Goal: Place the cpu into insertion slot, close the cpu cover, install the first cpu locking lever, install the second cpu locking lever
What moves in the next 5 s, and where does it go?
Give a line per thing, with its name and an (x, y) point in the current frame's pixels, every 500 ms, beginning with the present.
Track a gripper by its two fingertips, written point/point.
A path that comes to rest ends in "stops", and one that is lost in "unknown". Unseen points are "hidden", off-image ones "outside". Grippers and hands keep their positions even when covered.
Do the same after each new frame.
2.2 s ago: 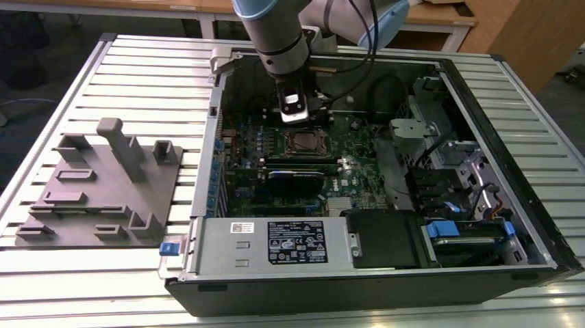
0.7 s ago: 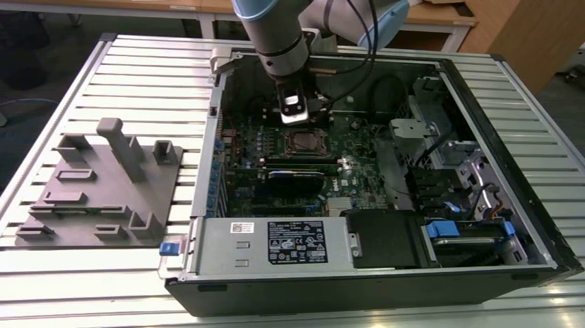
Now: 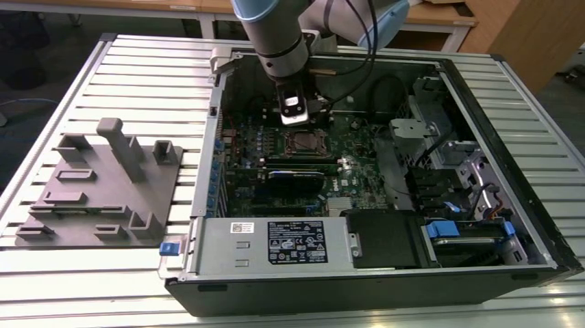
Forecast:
gripper: (311, 132)/(310, 132) (311, 131)/(310, 131) (311, 128)/(311, 128) (312, 123)/(312, 123) (312, 120)/(312, 120) (310, 122)/(310, 122) (305, 126)/(305, 126) (305, 126)/(304, 126) (298, 129)/(298, 128) stops

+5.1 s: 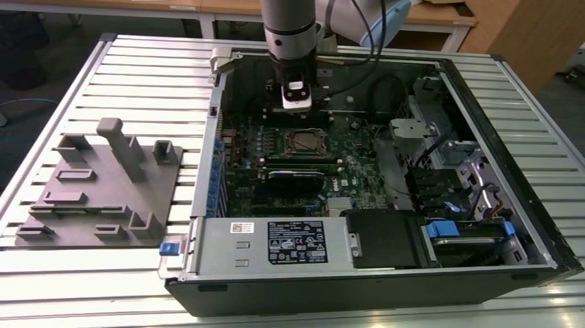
gripper: (300, 129)/(299, 129) (300, 131)/(299, 131) (299, 136)/(299, 136) (299, 138)/(299, 138) (293, 138)/(293, 138) (291, 138)/(291, 138) (291, 135)/(290, 135) (294, 134)/(294, 134) (296, 134)/(296, 134) (299, 134)/(299, 134) (303, 134)/(302, 134)

